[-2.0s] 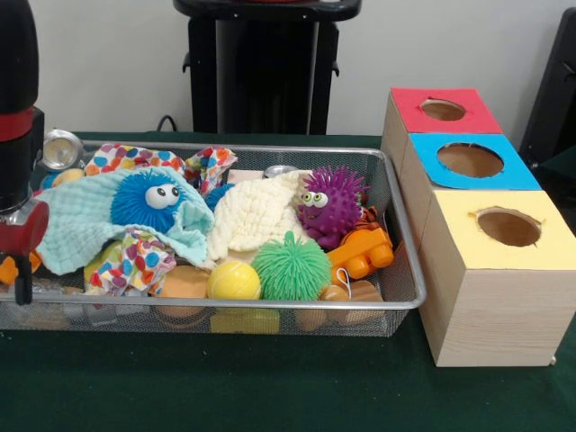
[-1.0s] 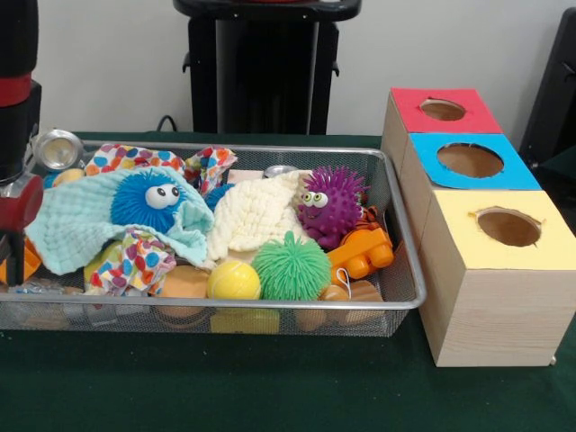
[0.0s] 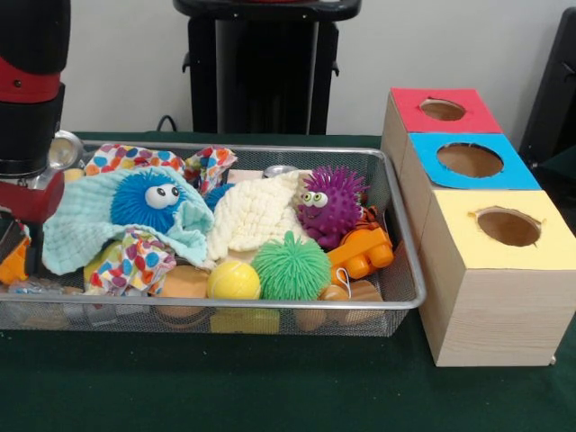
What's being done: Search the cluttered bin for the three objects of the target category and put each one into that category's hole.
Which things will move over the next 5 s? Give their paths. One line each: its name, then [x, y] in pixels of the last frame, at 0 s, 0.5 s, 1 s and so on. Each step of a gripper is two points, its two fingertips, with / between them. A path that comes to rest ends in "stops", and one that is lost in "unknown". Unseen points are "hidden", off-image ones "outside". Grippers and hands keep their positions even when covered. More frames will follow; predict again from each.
gripper: [19, 274]/outside [35, 266]/outside [28, 262]/outside [27, 261]/outside [41, 264]/[3, 256] [39, 266]/[1, 258] [29, 266]/outside [28, 273]/[10, 270] [24, 284]/[24, 284] [35, 294]/[35, 294] [34, 297]/[34, 297]

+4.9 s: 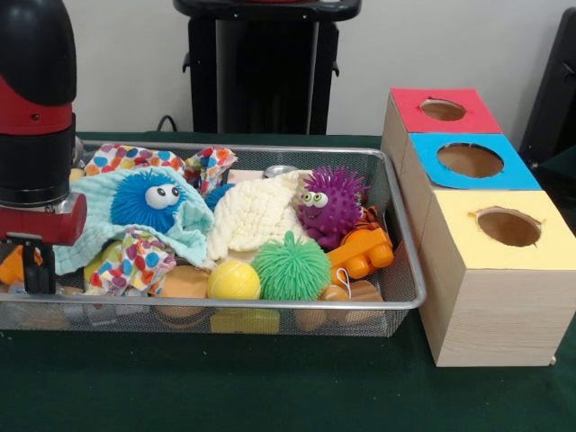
gripper: [34, 296]/[34, 296] [30, 296]/[30, 296] [27, 296]/[27, 296] [29, 295]/[24, 295] [46, 297]/[6, 294] [43, 295]/[4, 292] [27, 292]/outside [36, 296]/outside [53, 306]/[16, 303] [53, 310]/[16, 307] [46, 311]/[42, 311]

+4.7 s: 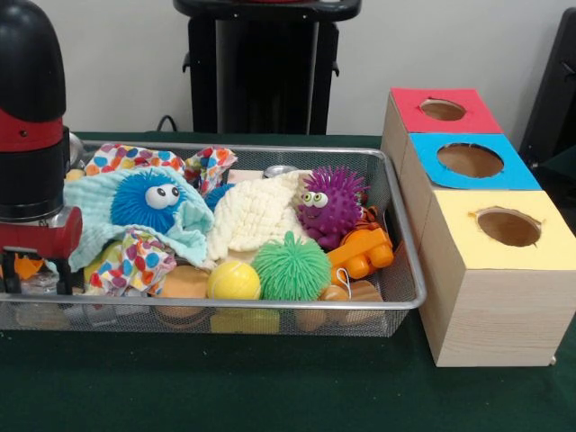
orange toy block: [22, 264] [10, 256] [9, 255] [9, 255] [12, 253] [13, 252] [16, 251] [19, 250] [19, 249] [21, 247] [23, 247]
gripper: [53, 310]/[16, 307] [46, 312]/[46, 312] [46, 313]/[46, 313] [46, 312]/[46, 312] [35, 302]/[35, 302] [31, 295]/[31, 295] [38, 293]/[14, 292] [45, 293]/[5, 291] [50, 289]/[11, 287] [41, 281]/[3, 278] [45, 277]/[8, 275]

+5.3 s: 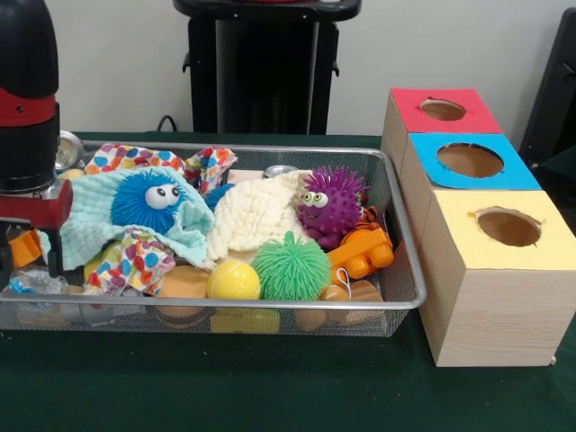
crumpled clear plastic bottle: [37, 289] [35, 293] [35, 293] [35, 293] [35, 293] [34, 292] [27, 291] [21, 288] stops
orange toy block: [23, 247] [21, 257] [22, 257] [23, 257] [23, 255] [23, 253] [20, 257] stops
gripper: [44, 277]/[7, 275] [43, 289]/[6, 287] [44, 292]/[6, 290] [43, 294]/[6, 292] [44, 291]/[7, 289] [44, 288]/[6, 286] [42, 289]/[4, 287] [35, 288]/outside [35, 289]/outside [33, 288]/outside [32, 287]/outside

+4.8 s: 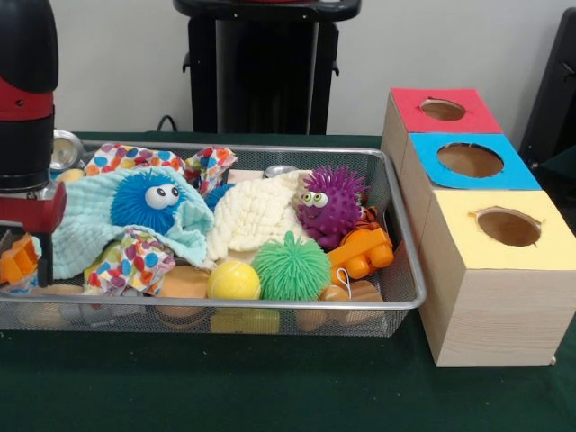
gripper: [33, 287]/outside [36, 289]/outside [36, 289]/outside [33, 288]/outside [23, 285]/outside [53, 280]/[14, 278] [65, 280]/[26, 279] [64, 279]/[25, 278] [60, 278]/[22, 277] [36, 272]/outside [31, 274]/outside

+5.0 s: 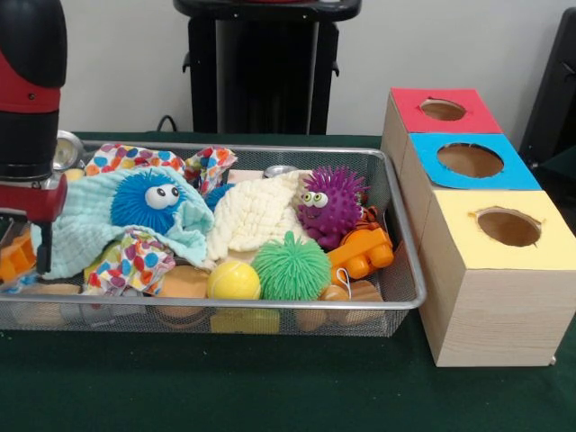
crumpled clear plastic bottle: [14, 285] [14, 285] [17, 286] [19, 287] [19, 287] [19, 286] [22, 282] [25, 274] [20, 265] [18, 255] [20, 248]
orange toy block: [15, 257] [16, 257] [16, 257] [15, 258] [14, 258] [14, 258] [13, 255] [13, 263] [16, 281] [18, 285] [19, 285]
gripper: [31, 274]/outside [45, 281]/[7, 279] [53, 294]/[14, 292] [51, 297]/[12, 295] [28, 295]/[19, 295] [27, 295]/[18, 294] [24, 282]/[18, 282] [19, 267]/[18, 267] [7, 254]/[5, 254] [1, 247]/outside [15, 214]/[14, 214]

